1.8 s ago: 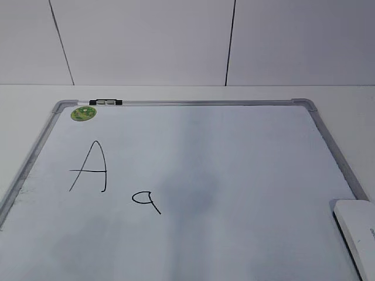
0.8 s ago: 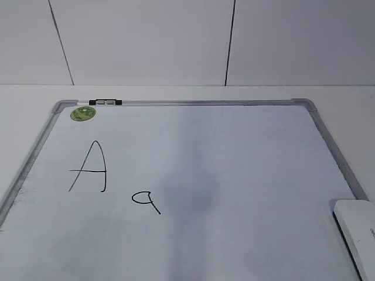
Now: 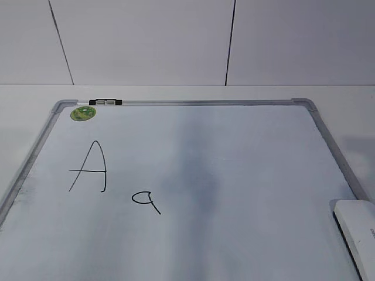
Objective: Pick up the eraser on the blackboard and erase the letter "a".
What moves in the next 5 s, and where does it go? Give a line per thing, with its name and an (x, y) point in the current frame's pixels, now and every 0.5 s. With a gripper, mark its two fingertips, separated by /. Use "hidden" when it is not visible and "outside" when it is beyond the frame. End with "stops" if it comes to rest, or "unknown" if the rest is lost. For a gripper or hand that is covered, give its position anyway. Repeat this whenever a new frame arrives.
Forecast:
robot's left gripper: outside outside (13, 140)/(27, 141) (34, 161)/(47, 162) (40, 170)/(52, 171) (48, 170)/(49, 170) stops
robot's right gripper: outside outside outside outside outside outside outside (370, 222)/outside (358, 240)/outside (353, 251)/outside (357, 252)/outside

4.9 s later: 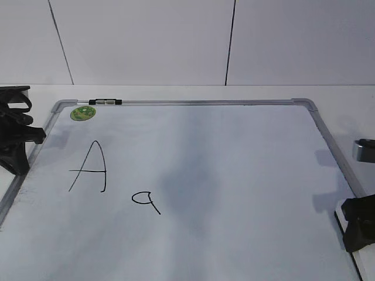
white board eraser: (368, 241) (346, 223) (324, 205) (271, 189) (206, 195) (168, 222) (152, 221) (168, 196) (151, 209) (126, 230) (185, 174)
robot's right gripper: (356, 251)/outside (357, 251)/outside (352, 220)/outside (244, 192)/(275, 182) (197, 188)/(224, 177) (146, 229)/(176, 210) (130, 235)/(161, 213) (180, 181)/(207, 171) (125, 227)/(154, 204) (103, 242)/(134, 215) (172, 178)/(199, 164)

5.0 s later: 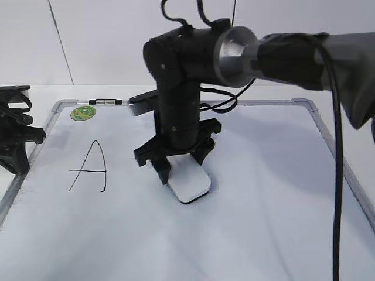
white board eraser: (183, 175) (206, 163) (243, 130) (285, 142) (328, 154) (331, 157) (329, 156) (327, 160) stops
robot's left gripper: (48, 170)/(49, 171) (48, 170)/(49, 171) (48, 170)/(49, 171) (48, 170)/(49, 171) (48, 170)/(49, 171) (48, 170)/(49, 171) (48, 170)/(49, 171) (48, 170)/(50, 171) (48, 170)/(50, 171) (47, 170)/(50, 171) (35, 164)/(51, 165)
robot's right gripper: (167, 181)/(194, 167) (191, 165)/(217, 154) (227, 130)/(255, 126) (303, 156)/(334, 155) (314, 154)/(344, 153) (316, 159)/(346, 156) (315, 157)/(344, 155) (314, 162)/(343, 160) (313, 160)/(347, 158) (307, 113)/(339, 114) (307, 110)/(337, 111)

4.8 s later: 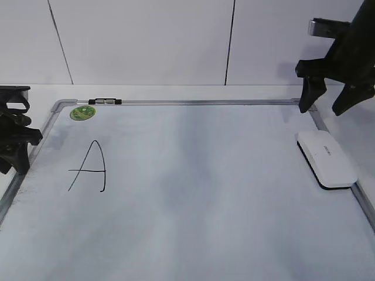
robot's left gripper: (39, 169)/(52, 170) (32, 150)/(48, 151) (8, 160)/(24, 161) outside outside outside outside outside outside outside outside
robot's right gripper: (307, 110)/(337, 111) (310, 108)/(340, 108) (339, 63)/(374, 64) outside outside outside outside outside outside outside outside

